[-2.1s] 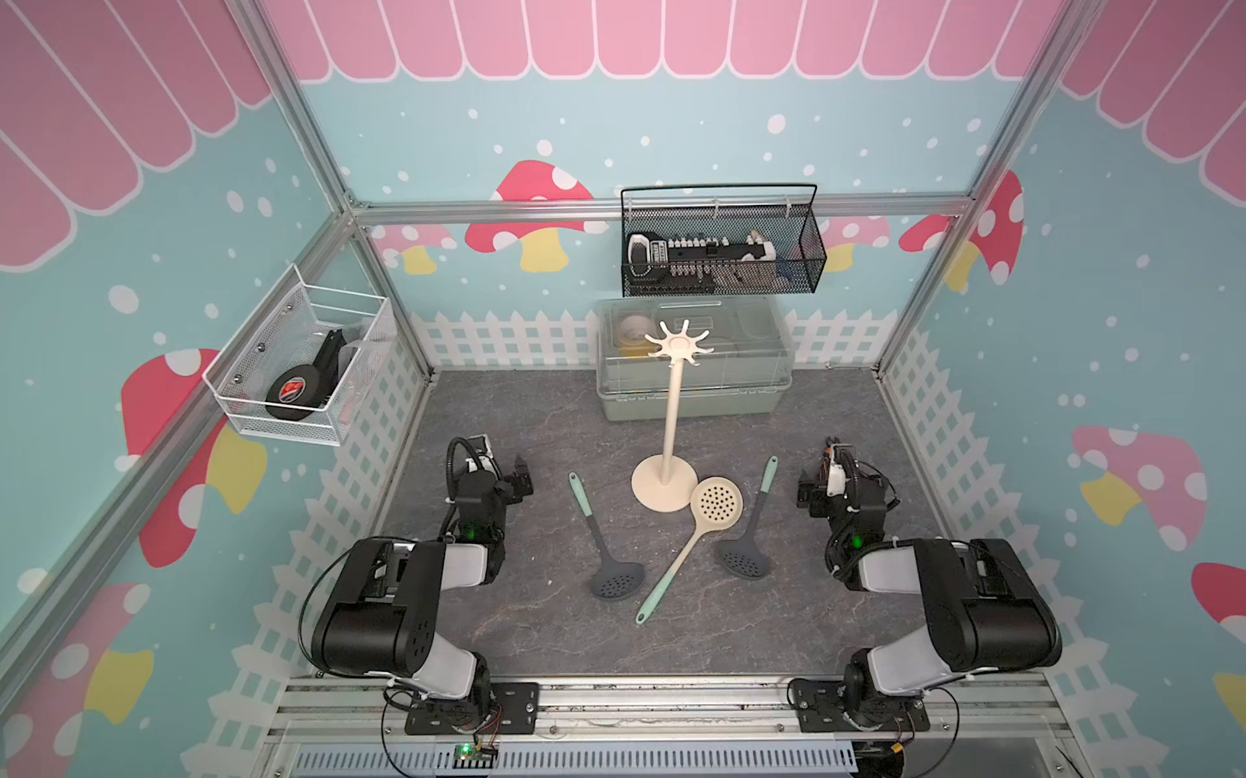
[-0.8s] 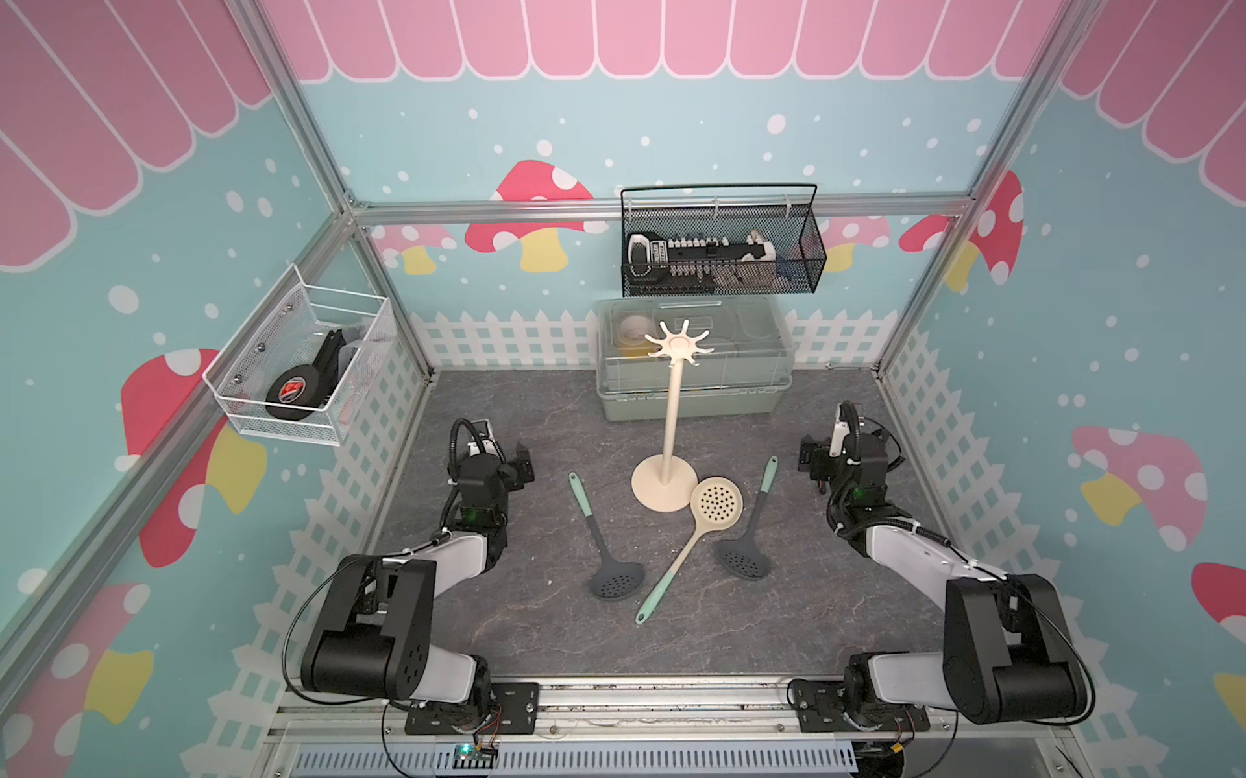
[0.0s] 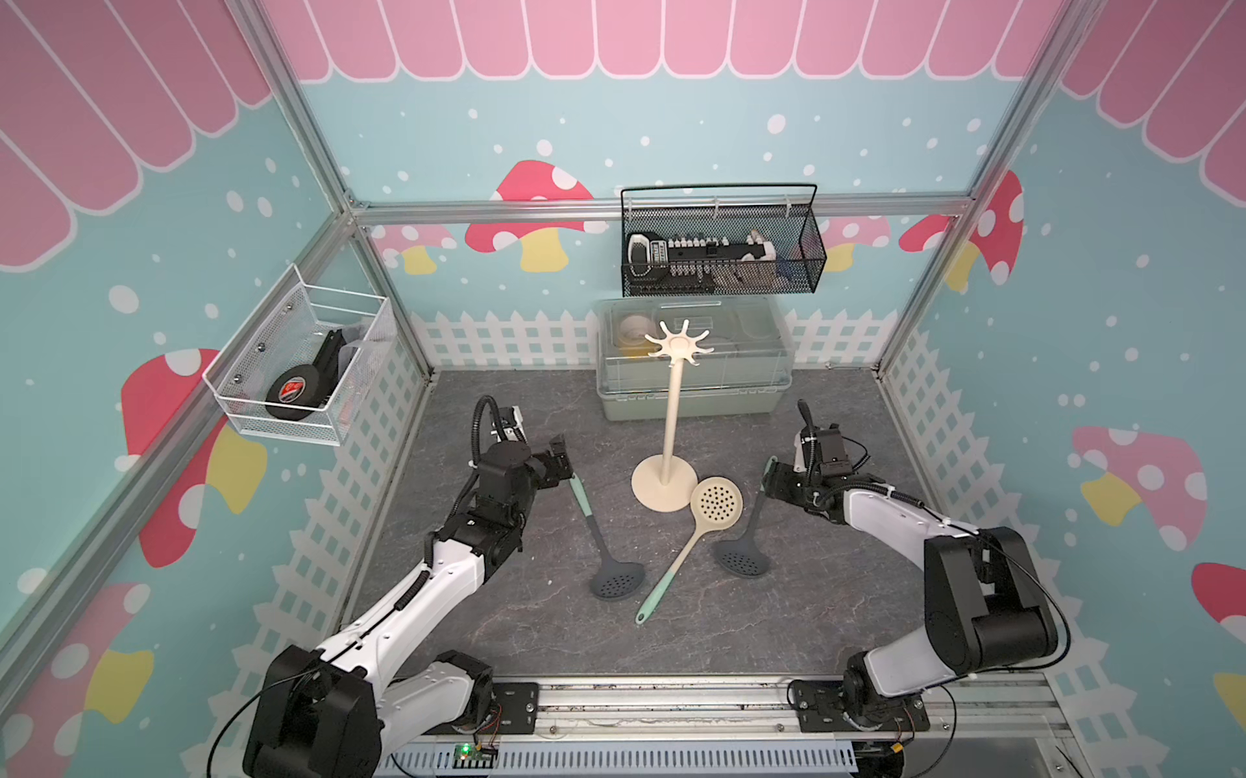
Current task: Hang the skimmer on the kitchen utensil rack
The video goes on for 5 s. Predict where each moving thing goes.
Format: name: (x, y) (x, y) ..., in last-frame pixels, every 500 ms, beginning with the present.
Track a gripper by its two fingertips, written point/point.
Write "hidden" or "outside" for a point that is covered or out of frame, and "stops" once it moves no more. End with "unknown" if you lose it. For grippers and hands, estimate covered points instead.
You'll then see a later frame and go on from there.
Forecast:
dark skimmer with mint handle: (750, 527) (750, 527) (748, 526) (750, 521) (754, 492) (750, 449) (742, 433) (728, 453) (716, 470) (712, 481) (708, 484)
robot's left gripper: (512, 446)/(562, 438) (516, 454)/(565, 443) (523, 459)/(571, 449) (527, 459)/(574, 449) (526, 461)/(574, 450) (534, 463)/(581, 453) (554, 453)/(597, 446) (568, 452)/(609, 447) stops
robot's right gripper: (764, 480)/(793, 489) (753, 506)/(773, 513) (752, 503)/(762, 507) (753, 499)/(757, 501) (781, 452)/(783, 453) (771, 409)/(772, 409) (754, 393)/(754, 392) (739, 410)/(738, 409) (717, 429)/(716, 429) (710, 440)/(709, 439) (706, 443)/(705, 442)

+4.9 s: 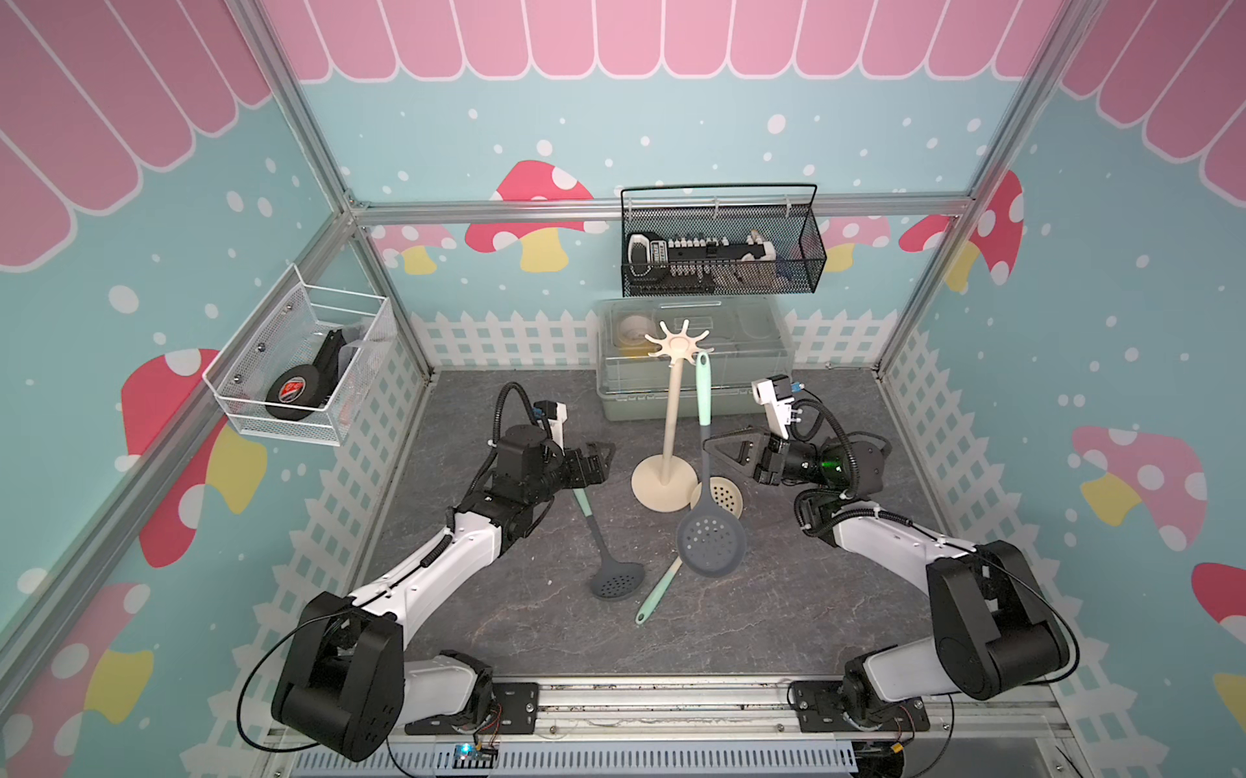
dark skimmer with mint handle: (709, 484) (702, 481) (693, 470) (685, 455) (682, 434) (680, 431) (680, 430) (682, 428) (684, 429) (689, 442) (684, 430)
robot's left gripper: (573, 451)/(614, 448) (575, 452)/(615, 449) (577, 452)/(616, 449) (580, 454)/(618, 451) (581, 450)/(619, 449) (612, 417)/(649, 421) (647, 402)/(683, 412) (664, 402)/(684, 410) (674, 405)/(675, 405) (662, 406)/(672, 410) (645, 416)/(668, 424)
robot's right gripper: (706, 442)/(705, 442) (701, 443)/(700, 442) (691, 431)/(690, 431) (688, 421)/(686, 420) (690, 413)/(693, 416) (735, 434)/(757, 430) (748, 448)/(772, 443) (751, 452)/(775, 447) stops

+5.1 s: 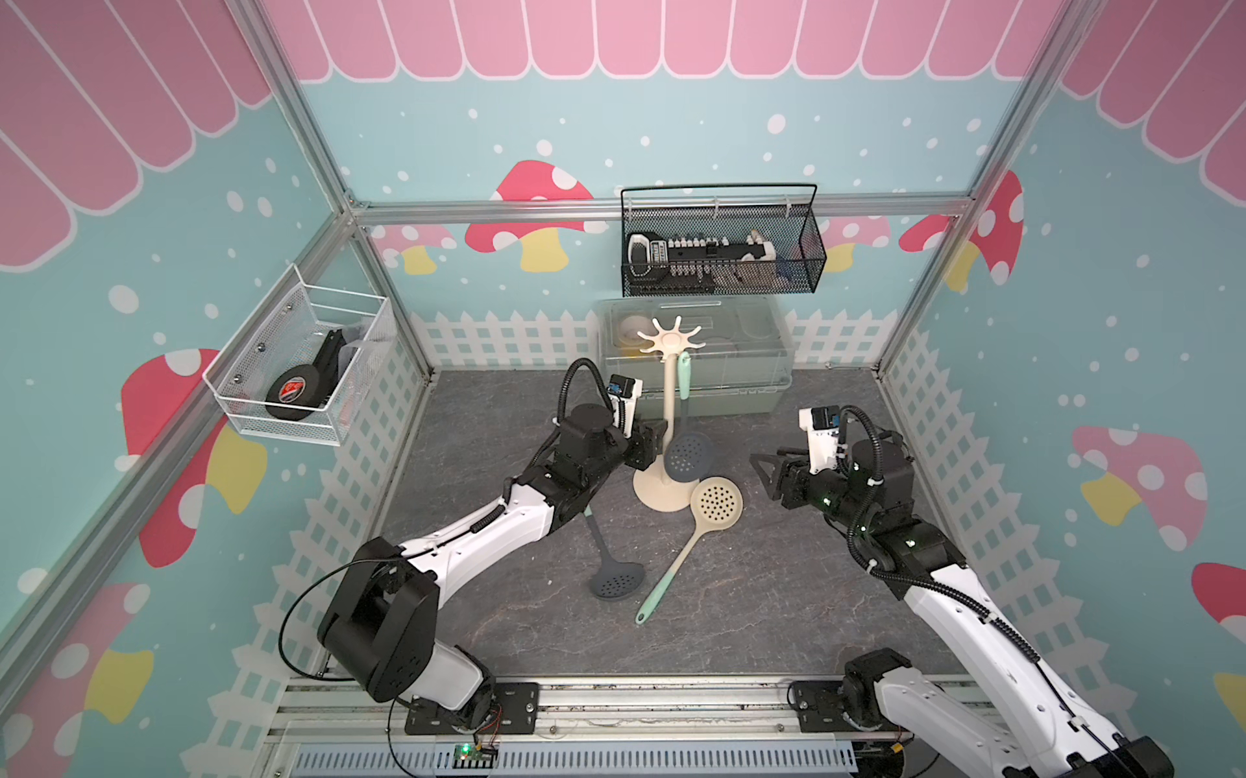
robot's left gripper: (642, 417)/(666, 424) (647, 409)/(671, 417) (657, 406)/(680, 415) (669, 407)/(683, 413) (675, 405)/(680, 407) (672, 408)/(678, 411) (648, 395)/(676, 406) (619, 409)/(664, 425) (578, 470)/(629, 475) (569, 577)/(611, 566) (586, 593)/(615, 577)
robot's right gripper: (751, 457)/(776, 452) (750, 457)/(775, 453) (751, 457)/(775, 453) (752, 457)/(777, 452) (751, 460)/(776, 455) (751, 462)/(776, 457) (750, 470)/(775, 464) (712, 509)/(732, 496) (710, 502)/(732, 487) (710, 491)/(733, 478) (710, 487)/(733, 475)

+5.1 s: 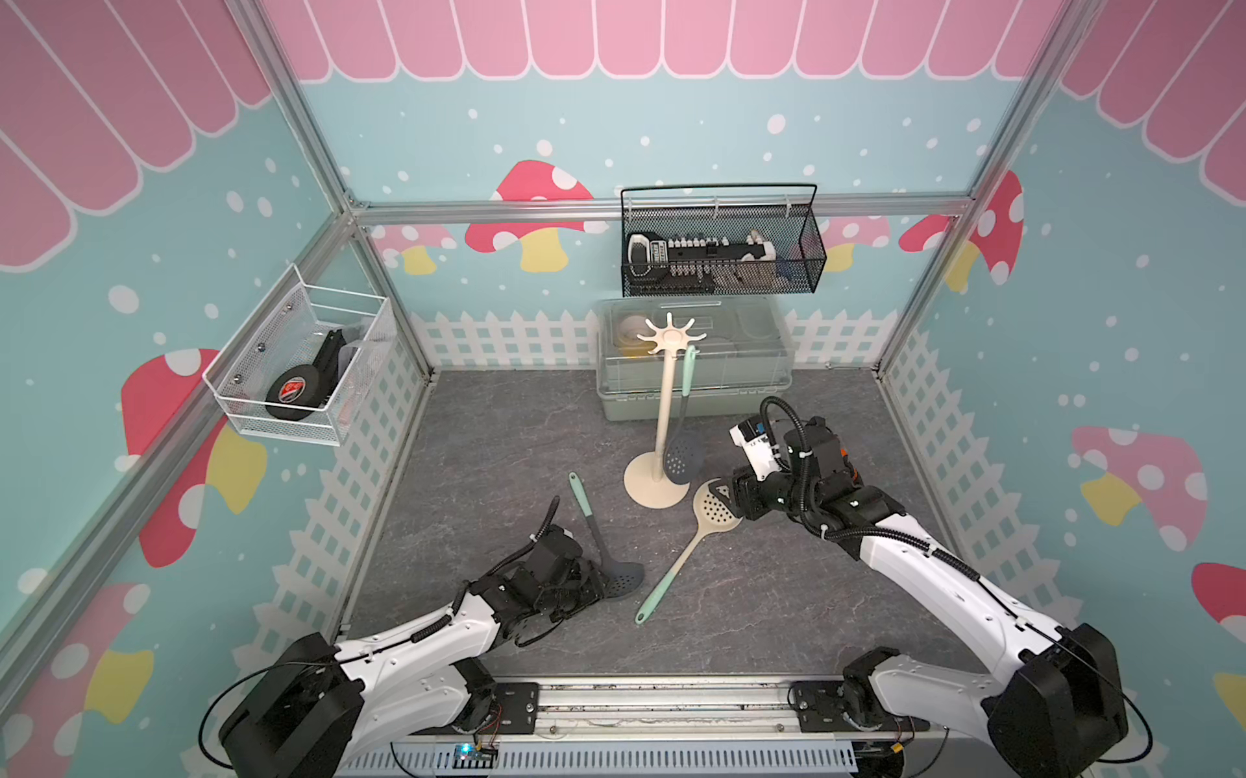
dark skimmer with mint handle: (605, 548) (613, 537) (622, 503) (637, 493) (648, 487) (675, 467) (692, 453) (685, 464) (684, 468) stops
robot's left gripper: (594, 591)/(612, 581) (601, 577)/(602, 576) (612, 541)/(613, 541) (629, 534)/(630, 534) (622, 531)/(636, 531) (557, 495)/(588, 487) (573, 483)/(608, 469) stops
robot's right gripper: (710, 487)/(733, 475) (700, 482)/(720, 471) (664, 494)/(676, 483) (634, 492)/(646, 482) (637, 488)/(638, 487) (676, 474)/(677, 472) (681, 451)/(680, 450) (675, 469)/(675, 469) (675, 467)/(674, 466) (678, 479)/(678, 478) (683, 477)/(682, 477)

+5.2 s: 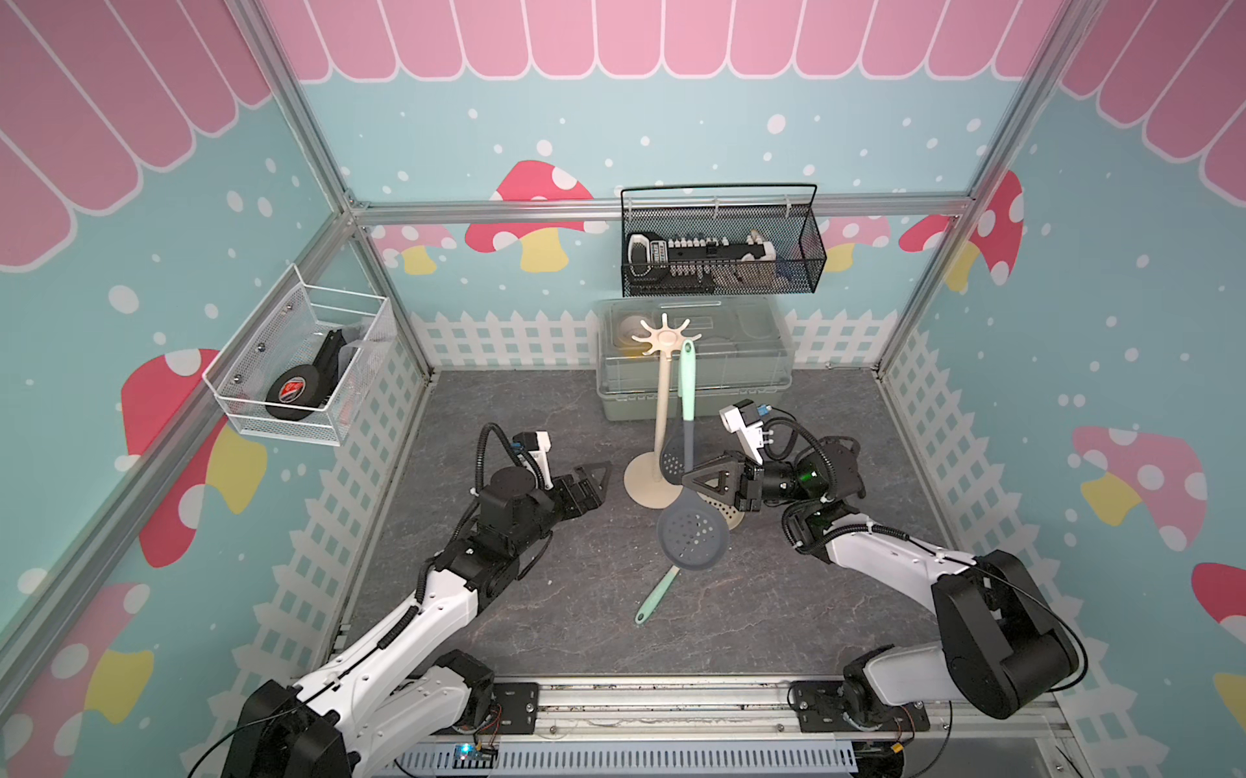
dark skimmer with mint handle: (691, 475) (689, 478) (683, 482) (677, 478) (671, 474) (664, 471) (668, 453) (668, 443) (671, 442) stops
robot's left gripper: (575, 477)/(610, 466) (577, 478)/(612, 467) (577, 479)/(612, 467) (577, 479)/(612, 467) (579, 480)/(613, 468) (578, 478)/(612, 466) (579, 479)/(614, 467) (605, 439)/(642, 434) (638, 405)/(675, 411) (654, 404)/(681, 412) (672, 405)/(676, 407)
robot's right gripper: (683, 477)/(682, 476) (680, 481)/(679, 480) (676, 485)/(675, 484) (672, 485)/(671, 484) (665, 476)/(664, 476) (659, 470)/(659, 470) (663, 465)/(675, 460) (694, 480)/(719, 467) (701, 489)/(725, 480) (705, 483)/(730, 471) (708, 484)/(734, 473)

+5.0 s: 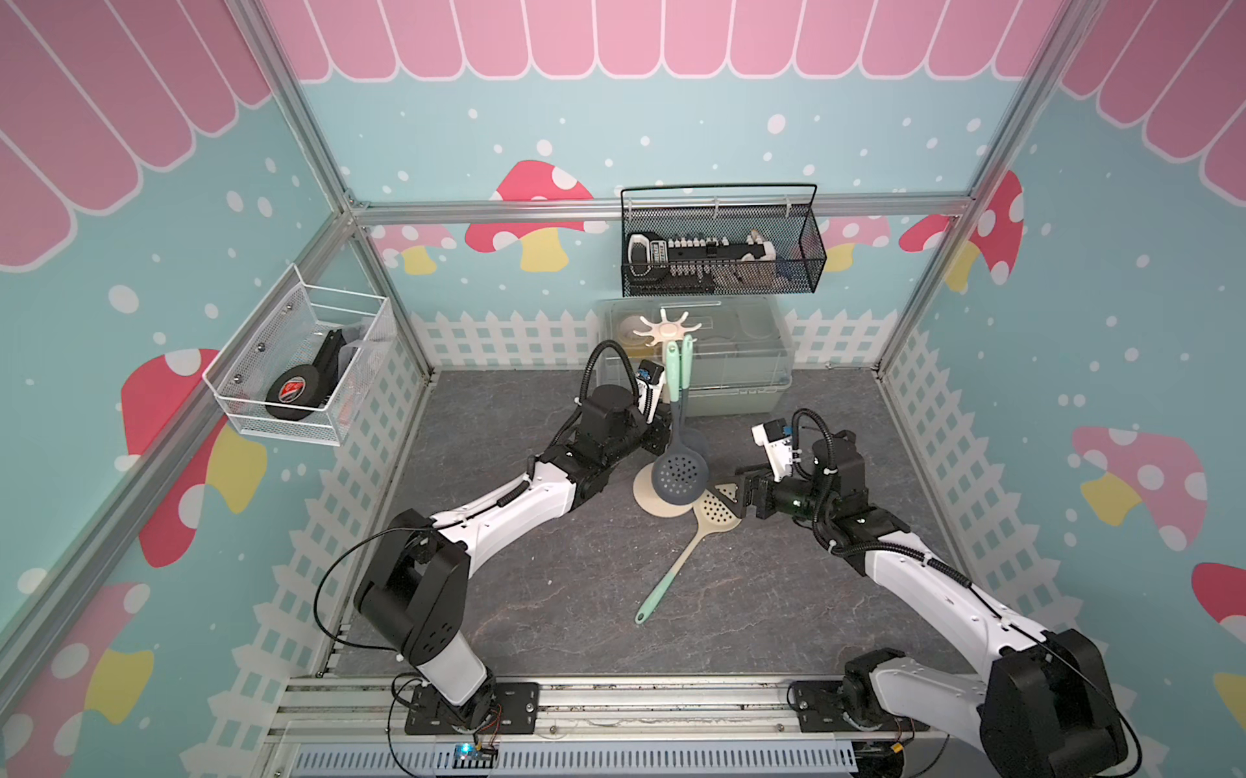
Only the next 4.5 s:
dark skimmer with mint handle: (677, 438) (675, 429) (672, 420) stops
robot's left gripper: (672, 405)/(676, 407) (675, 408)/(681, 411) (654, 396)/(660, 397) (655, 387)/(662, 387) (629, 389)/(672, 390) (601, 415)/(650, 419) (575, 445)/(625, 449) (598, 540)/(647, 545) (618, 569)/(667, 581) (618, 580)/(665, 595)

